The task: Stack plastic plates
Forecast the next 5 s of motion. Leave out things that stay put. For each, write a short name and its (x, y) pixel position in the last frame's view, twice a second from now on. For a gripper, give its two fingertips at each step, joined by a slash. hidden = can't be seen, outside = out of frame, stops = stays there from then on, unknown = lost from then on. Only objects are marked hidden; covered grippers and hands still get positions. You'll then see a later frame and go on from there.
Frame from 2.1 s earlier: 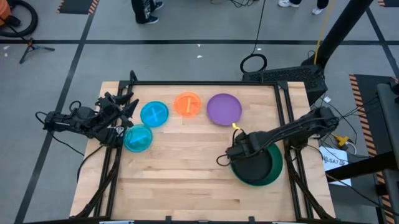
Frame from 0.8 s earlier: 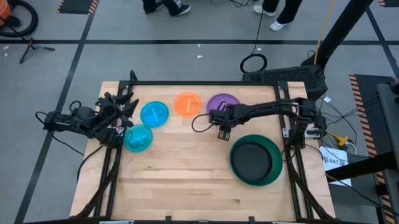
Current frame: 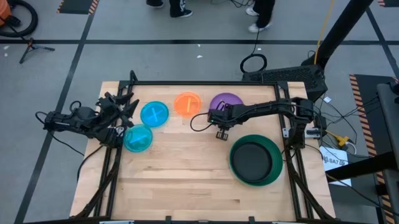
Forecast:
purple plate: (226, 108) (229, 105) (239, 119) (252, 142) (256, 149) (249, 158) (248, 161) (250, 162) (253, 162) (255, 160) (256, 158)
robot's right gripper: (221, 124)/(221, 123) (224, 120)/(224, 120) (231, 130)/(231, 130) (243, 153)/(243, 153) (242, 154)/(242, 154) (240, 158)/(241, 156) (238, 153)/(240, 150) (243, 156)/(244, 155) (254, 156)/(254, 155) (252, 154)/(252, 154) (263, 148)/(263, 148)

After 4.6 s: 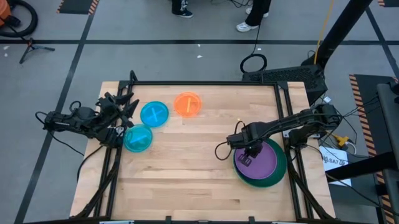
purple plate: (256, 160) (256, 157) (257, 154) (256, 150) (254, 146) (255, 148) stops
large green plate: (260, 162) (259, 160) (259, 158) (258, 153) (256, 148) stops
black plate: (256, 161) (256, 158) (257, 155) (256, 150) (254, 147) (255, 149) stops
robot's left gripper: (134, 93)/(139, 100) (134, 93)/(139, 100) (134, 93)/(139, 100) (134, 93)/(139, 100) (134, 93)/(139, 100) (134, 93)/(139, 100) (134, 93)/(139, 100) (141, 97)/(145, 104) (162, 109)/(167, 115) (170, 107)/(175, 113) (177, 105)/(182, 111)
robot's right gripper: (254, 154)/(254, 154) (259, 148)/(259, 148) (259, 146)/(259, 146) (255, 136)/(255, 136) (253, 138)/(253, 138) (252, 146)/(252, 146) (248, 140)/(248, 140) (229, 128)/(229, 128) (230, 120)/(230, 120) (233, 119)/(233, 119) (233, 119)/(233, 119)

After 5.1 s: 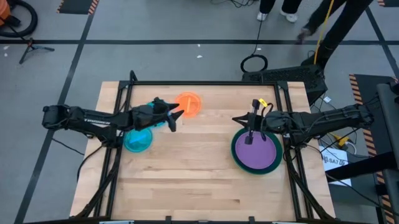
translucent orange plate: (188, 105) (188, 105) (188, 105) (188, 105) (188, 104) (188, 104) (188, 106) (200, 108) (213, 116) (212, 123) (210, 127)
robot's left gripper: (180, 105)/(184, 111) (187, 108)/(190, 115) (188, 111)/(190, 119) (188, 113)/(191, 120) (188, 112)/(190, 119) (189, 114)/(189, 116) (191, 117)/(191, 117) (201, 119)/(201, 119) (215, 130)/(215, 130) (211, 140)/(211, 140) (206, 141)/(206, 141)
robot's right gripper: (233, 119)/(233, 119) (233, 119)/(233, 119) (233, 119)/(233, 119) (233, 119)/(233, 119) (233, 119)/(233, 119) (233, 119)/(233, 119) (233, 118)/(233, 118) (236, 124)/(236, 124) (240, 138)/(240, 138) (236, 136)/(236, 136) (225, 145)/(225, 145)

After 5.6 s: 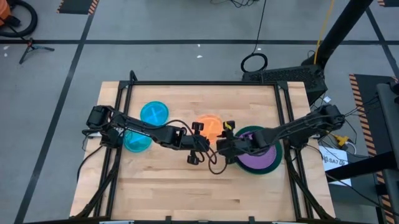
translucent orange plate: (209, 129) (210, 129) (212, 129) (213, 128) (217, 124) (234, 135) (251, 146) (256, 151) stops
robot's left gripper: (207, 143)/(207, 143) (209, 143)/(209, 143) (210, 143)/(210, 143) (211, 142)/(210, 144) (209, 135)/(209, 140) (200, 130)/(199, 135) (194, 130)/(194, 135) (184, 130)/(184, 135) (172, 125)/(172, 130) (166, 118)/(167, 122) (163, 117)/(165, 121)
robot's right gripper: (218, 143)/(217, 137) (217, 142)/(217, 136) (217, 142)/(217, 139) (216, 141)/(216, 141) (220, 137)/(220, 136) (244, 139)/(244, 139) (250, 154)/(251, 153) (244, 146)/(245, 141) (235, 141)/(236, 137) (233, 138)/(234, 133) (233, 137)/(234, 132)

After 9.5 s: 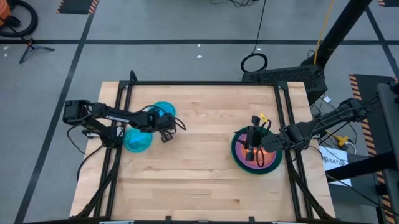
translucent blue plate: (161, 113) (179, 119) (195, 131) (198, 137) (201, 140) (205, 144) (205, 144) (205, 144) (206, 143) (201, 143) (196, 142)
robot's left gripper: (167, 123)/(168, 124) (182, 128)/(182, 128) (191, 144)/(191, 144) (192, 149)/(192, 149) (193, 153)/(193, 153) (197, 156)/(197, 156) (197, 156)/(196, 156) (196, 156)/(196, 156) (197, 152)/(197, 153) (192, 152)/(191, 153) (189, 151)/(188, 152)
robot's right gripper: (233, 138)/(234, 132) (232, 138)/(233, 133) (219, 143)/(220, 138) (210, 154)/(209, 145) (210, 155)/(210, 147) (211, 157)/(210, 149) (211, 159)/(210, 151) (210, 154)/(210, 150) (210, 153)/(210, 150) (210, 150)/(209, 144) (210, 151)/(209, 143)

